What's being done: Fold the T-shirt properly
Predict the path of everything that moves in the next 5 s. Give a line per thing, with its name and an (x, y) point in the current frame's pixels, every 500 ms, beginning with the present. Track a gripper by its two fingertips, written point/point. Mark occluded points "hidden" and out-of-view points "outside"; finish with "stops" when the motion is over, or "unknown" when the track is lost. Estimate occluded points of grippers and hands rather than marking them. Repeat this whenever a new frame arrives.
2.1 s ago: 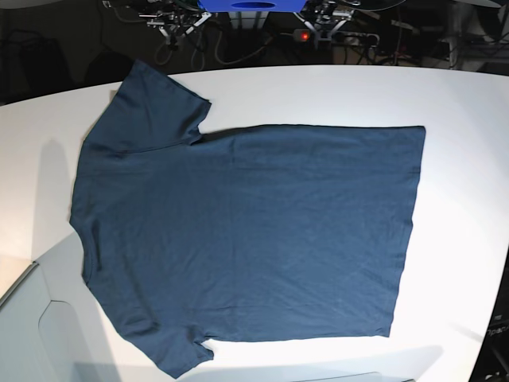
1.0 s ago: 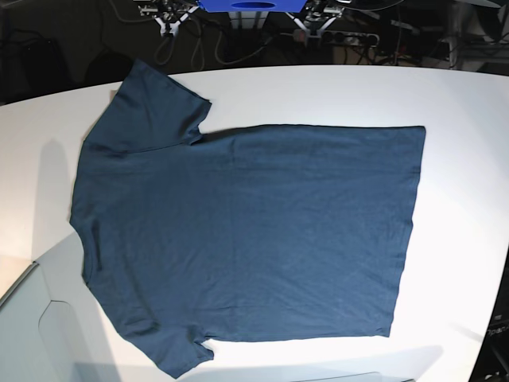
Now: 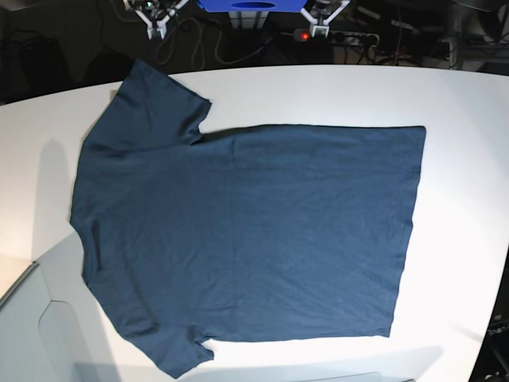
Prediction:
robot's left gripper: (316, 13)/(316, 13) (330, 17)/(329, 17) (342, 55)/(341, 55) (389, 99)/(367, 96) (440, 123)/(423, 129) (448, 123)/(430, 132) (436, 129)/(420, 137) (427, 132)/(426, 132) (428, 126)/(427, 127) (428, 125)/(426, 125) (431, 130)/(430, 130)
robot's right gripper: (160, 31)/(160, 31) (145, 20)/(145, 21) (107, 55)/(106, 55) (120, 90)/(94, 93) (123, 110)/(96, 112) (121, 115)/(94, 117) (121, 115)/(94, 118) (121, 117)/(94, 119) (121, 112)/(95, 114) (119, 116)/(109, 117) (99, 117)/(98, 117)

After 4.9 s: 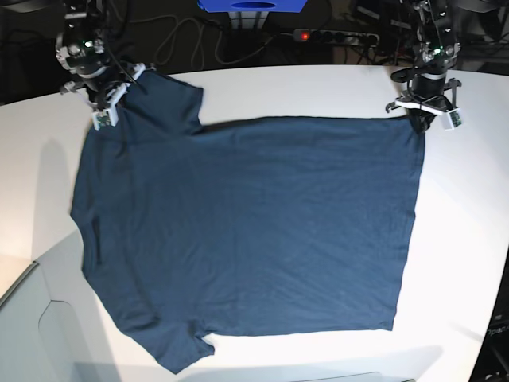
dark blue T-shirt: (237, 221) (231, 212) (230, 205) (229, 218) (231, 233) (232, 240) stops
robot's left gripper: (429, 126)/(428, 127) (430, 112)/(429, 113) (421, 92)/(420, 92) (427, 132)/(426, 132) (434, 186)/(433, 187) (427, 193)/(426, 193) (426, 205)/(425, 206) (427, 209)/(426, 210) (444, 194)/(422, 207) (429, 159)/(409, 172) (414, 172)/(411, 174)
robot's right gripper: (109, 111)/(108, 111) (77, 119)/(76, 119) (77, 114)/(76, 114) (72, 160)/(71, 160) (83, 206)/(82, 206) (85, 234)/(83, 234) (98, 240)/(97, 241) (98, 239)/(97, 239) (103, 243)/(79, 245) (98, 225)/(74, 228) (81, 215)/(59, 217)

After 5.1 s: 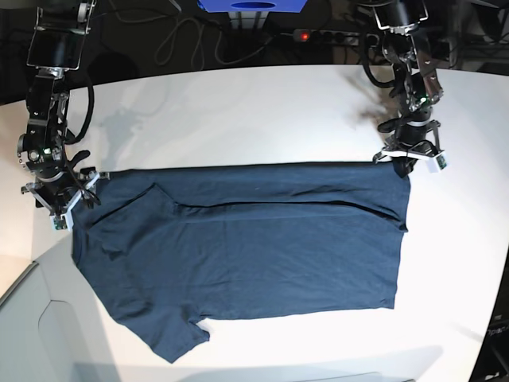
dark blue T-shirt: (232, 243) (232, 243) (232, 243) (234, 245) (238, 259) (236, 246) (234, 222) (231, 195) (228, 173) (222, 166) (220, 165)
robot's left gripper: (412, 174)/(411, 175) (412, 173)/(411, 174) (413, 171)/(412, 172) (421, 174)/(420, 175) (439, 203)/(438, 204) (433, 186)/(432, 186) (427, 148)/(426, 148) (421, 108)/(420, 108) (419, 90)/(418, 91) (430, 87)/(420, 90) (443, 87)/(433, 91)
robot's right gripper: (81, 211)/(59, 213) (67, 207)/(45, 206) (63, 191)/(62, 191) (57, 212)/(55, 212) (53, 247)/(51, 247) (57, 228)/(55, 228) (51, 170)/(50, 170) (58, 130)/(57, 130) (57, 118)/(56, 118) (49, 113)/(47, 113) (59, 113)/(53, 115)

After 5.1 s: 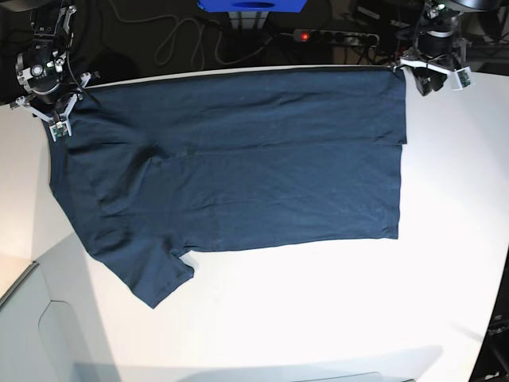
dark blue T-shirt: (220, 165) (220, 165) (220, 165) (220, 165) (220, 165) (220, 165) (222, 165) (223, 165) (223, 165) (225, 160) (228, 156)
robot's left gripper: (443, 88)/(433, 91) (457, 104)/(447, 108) (454, 180)/(444, 185) (429, 224)/(407, 233) (409, 238)/(387, 244) (394, 241)/(393, 241) (397, 237)/(396, 237) (398, 234)/(397, 235) (397, 234)/(396, 234) (397, 239)/(396, 239) (419, 230)/(418, 231)
robot's right gripper: (63, 114)/(49, 117) (51, 129)/(24, 133) (56, 189)/(28, 191) (80, 209)/(48, 214) (78, 216)/(46, 220) (85, 251)/(55, 252) (102, 270)/(76, 267) (101, 259)/(75, 255) (93, 256)/(92, 256) (87, 254)/(85, 254) (65, 241)/(63, 241)

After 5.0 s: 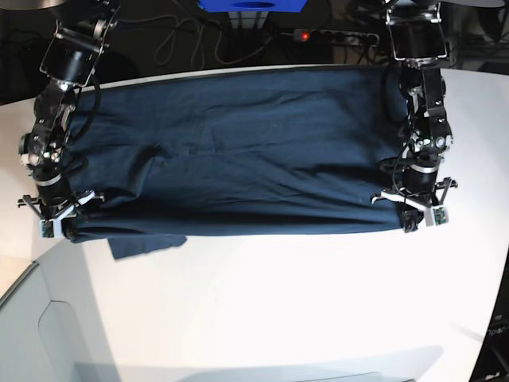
dark blue T-shirt: (228, 156) (224, 150) (220, 144) stops
robot's left gripper: (419, 230)/(418, 231) (399, 186)/(397, 186) (406, 166)/(385, 170) (422, 158)/(402, 165) (414, 154)/(405, 157) (411, 159)/(410, 160) (413, 162)/(412, 162) (414, 162)/(413, 162) (415, 163)/(414, 163) (422, 174)/(421, 174) (427, 184)/(426, 185)
robot's right gripper: (65, 241)/(63, 241) (65, 201)/(64, 201) (73, 194)/(55, 194) (71, 201)/(45, 201) (72, 201)/(45, 201) (65, 229)/(37, 228) (108, 241)/(76, 243) (108, 232)/(89, 233) (98, 230)/(97, 230) (78, 259)/(77, 259) (85, 235)/(76, 236)

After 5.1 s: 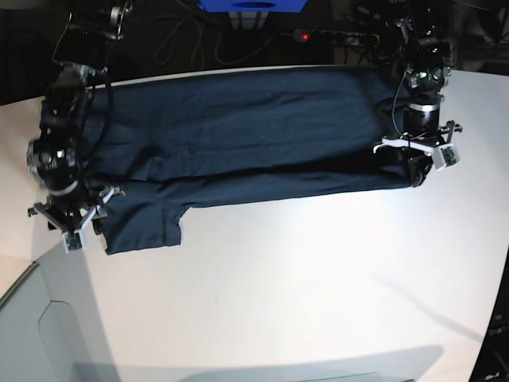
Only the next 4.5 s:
dark blue T-shirt: (220, 141) (220, 141) (220, 142) (220, 142) (225, 136) (227, 130) stops
robot's left gripper: (427, 184)/(426, 185) (426, 183)/(425, 183) (427, 183)/(425, 183) (428, 184)/(427, 184) (428, 184)/(427, 184) (428, 179)/(427, 179) (424, 162)/(422, 162) (421, 151)/(420, 151) (415, 135)/(414, 136) (410, 137)/(409, 137)
robot's right gripper: (90, 237)/(71, 239) (112, 238)/(89, 241) (110, 231)/(101, 232) (93, 234)/(92, 234) (87, 224)/(86, 224) (76, 195)/(75, 195) (71, 185)/(70, 185) (75, 174)/(74, 174) (78, 166)/(77, 167) (74, 173)/(39, 180)

